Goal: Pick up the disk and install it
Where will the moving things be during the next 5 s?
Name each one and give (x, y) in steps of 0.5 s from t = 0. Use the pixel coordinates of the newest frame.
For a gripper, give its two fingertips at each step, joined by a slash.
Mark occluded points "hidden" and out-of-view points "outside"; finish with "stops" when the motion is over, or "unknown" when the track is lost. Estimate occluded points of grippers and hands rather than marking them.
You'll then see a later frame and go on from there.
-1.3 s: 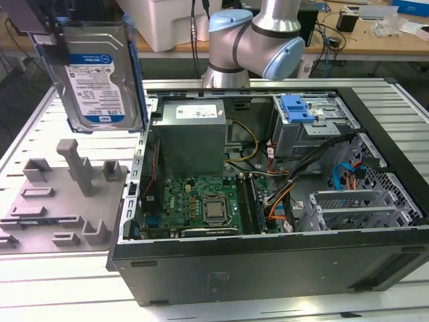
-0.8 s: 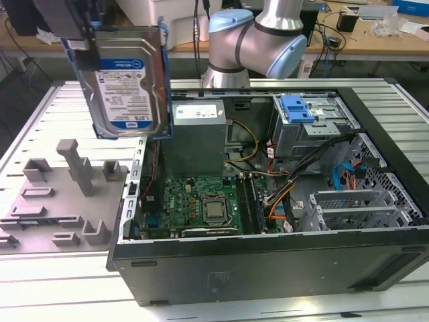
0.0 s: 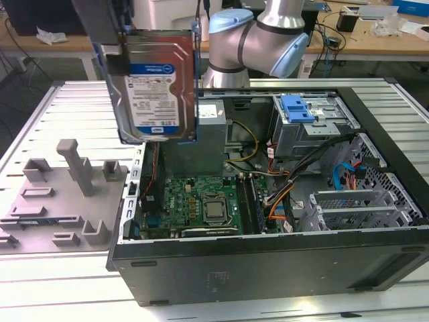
hard disk in blue caddy: (150, 89) (173, 92) (196, 95) (220, 99) (243, 102) (261, 104) (277, 105) (284, 105) stops
gripper: (125, 66)/(121, 76) (148, 69)/(146, 80) (173, 72)/(172, 83) (196, 75)/(197, 86) (215, 77)/(217, 88) (238, 79)/(241, 91) (254, 80)/(259, 92) (256, 80)/(261, 92) stops

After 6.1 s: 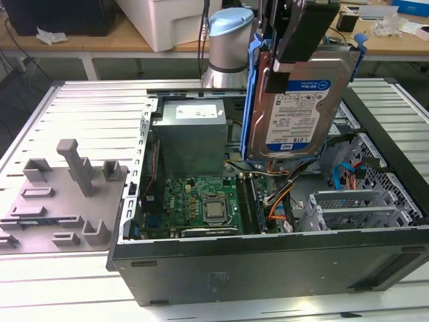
hard disk in blue caddy: (297, 105) (305, 107) (313, 110) (320, 113) (325, 116) (338, 124) (352, 129) (367, 133) (376, 135) (383, 137) (386, 138)
gripper: (269, 79)/(276, 91) (275, 80)/(282, 93) (285, 83)/(293, 96) (293, 86)/(301, 100) (299, 91)/(308, 105) (311, 97)/(321, 112) (323, 101)/(335, 117) (337, 103)/(350, 118) (352, 105)/(366, 120) (356, 107)/(370, 123) (359, 108)/(373, 124)

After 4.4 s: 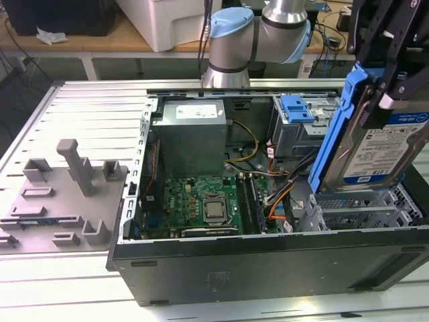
hard disk in blue caddy: (383, 136) (386, 138) (389, 140) (391, 142) (394, 143) (394, 143) (395, 144) (397, 145) (397, 146) stops
gripper: (356, 107)/(370, 122) (358, 108)/(373, 124) (361, 109)/(376, 125) (363, 112)/(378, 127) (366, 113)/(380, 129) (366, 114)/(380, 130) (367, 114)/(381, 130) (369, 116)/(383, 131) stops

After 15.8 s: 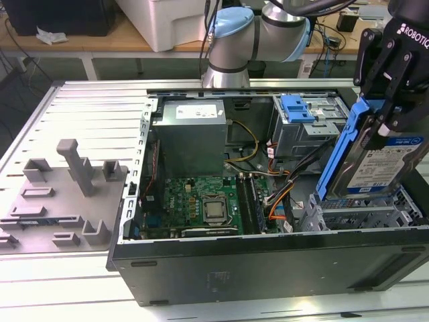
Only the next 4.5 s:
gripper: (360, 128)/(371, 143) (360, 128)/(371, 143) (360, 129)/(371, 144) (360, 129)/(371, 145) (359, 130)/(370, 146) (359, 131)/(370, 146) (359, 131)/(370, 147) (358, 132)/(369, 148) (357, 135)/(368, 150) (357, 136)/(367, 151)

